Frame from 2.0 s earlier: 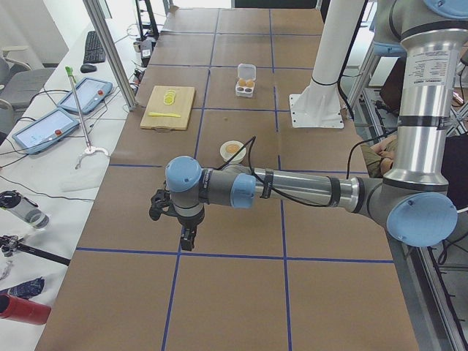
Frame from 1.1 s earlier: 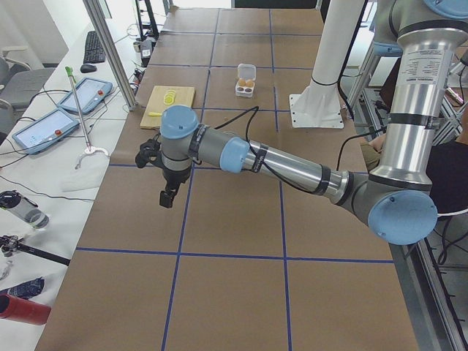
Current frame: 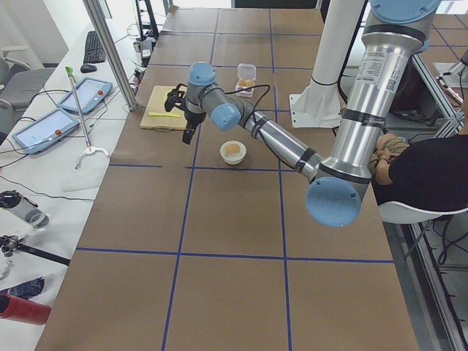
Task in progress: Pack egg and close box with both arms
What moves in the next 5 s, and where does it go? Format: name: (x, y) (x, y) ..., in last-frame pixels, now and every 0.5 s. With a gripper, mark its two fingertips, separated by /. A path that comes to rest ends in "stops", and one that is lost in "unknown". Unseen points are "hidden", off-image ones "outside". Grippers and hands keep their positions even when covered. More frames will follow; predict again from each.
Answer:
robot's left gripper: (187, 143)/(195, 126) (210, 144)/(210, 128) (227, 149)/(225, 134) (235, 151)/(233, 139) (233, 151)/(232, 140) (232, 152)/(231, 142) (233, 153)/(231, 143) (235, 155)/(234, 145) stops

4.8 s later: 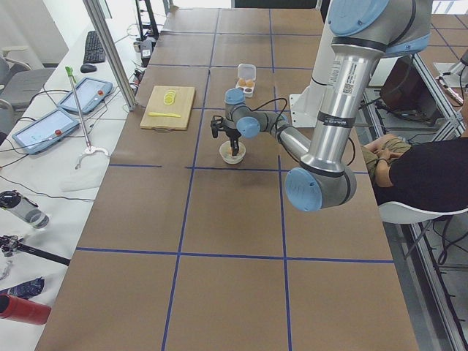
brown egg: (232, 149) (229, 136) (226, 124) (230, 104) (234, 84) (237, 82) (240, 83) (240, 85) stops
robot's left gripper: (234, 156)/(233, 149) (233, 152)/(232, 145) (230, 133)/(228, 126) (225, 106)/(225, 98) (235, 89)/(235, 81) (240, 87)/(240, 79) (243, 87)/(244, 80) (244, 89)/(245, 78) (241, 86)/(242, 71) (229, 89)/(231, 74) (217, 93)/(221, 80)
robot's right gripper: outside outside outside outside outside outside outside outside outside (226, 4)/outside (228, 20)/(229, 15)

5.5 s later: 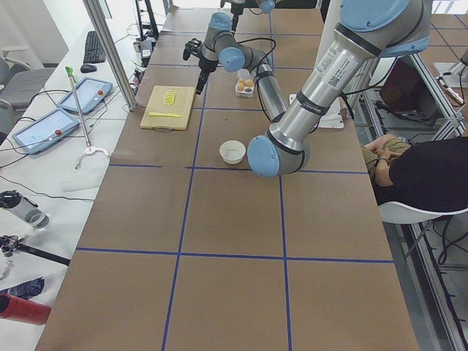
robot's left gripper: (198, 94)/(203, 81) (180, 100)/(189, 88) (171, 110)/(182, 98) (168, 114)/(179, 102) (169, 117)/(179, 105) (177, 132)/(186, 119) (170, 172)/(182, 157) (162, 218)/(177, 199) (175, 248)/(189, 225) (182, 257)/(194, 234) (183, 259)/(195, 235)
robot's right gripper: (234, 38)/(235, 33) (246, 61)/(248, 56) (252, 67)/(252, 66) (250, 73)/(250, 73) (248, 81)/(248, 81) (246, 76)/(247, 74) (230, 56)/(232, 53) (219, 36)/(220, 30) (220, 18)/(219, 12) (229, 12)/(228, 7) (233, 12)/(232, 6)

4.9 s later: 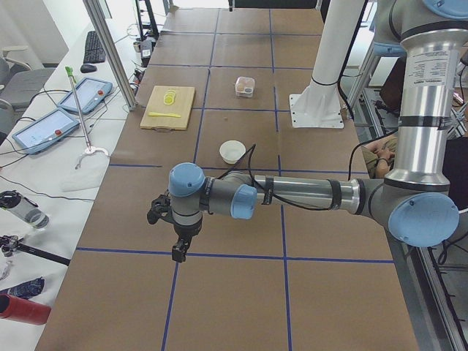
robot's left gripper: (182, 258)/(195, 235) (185, 261)/(197, 237) (187, 264)/(197, 239) (188, 264)/(194, 239) (187, 262)/(193, 237) (185, 252)/(192, 227) (185, 248)/(193, 223) (188, 250)/(195, 224) stops

